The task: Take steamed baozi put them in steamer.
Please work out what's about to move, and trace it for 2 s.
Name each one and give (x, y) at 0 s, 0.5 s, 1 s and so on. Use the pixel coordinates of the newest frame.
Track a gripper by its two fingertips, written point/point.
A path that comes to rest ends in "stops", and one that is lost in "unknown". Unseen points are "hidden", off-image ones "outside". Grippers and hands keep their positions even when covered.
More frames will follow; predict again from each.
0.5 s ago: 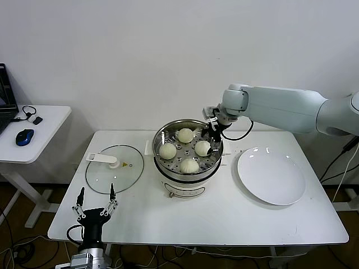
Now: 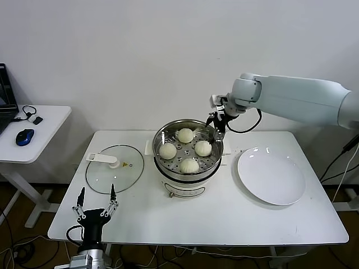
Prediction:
robot's left gripper: (83, 186)/(111, 182) (85, 185)/(113, 182) (88, 186)/(116, 184) (87, 187)/(115, 185) (90, 188)/(119, 186)
robot's right gripper: (205, 127)/(208, 146) (212, 109)/(204, 127) (232, 102)/(213, 115) (264, 132)/(240, 136) (280, 181)/(255, 179)

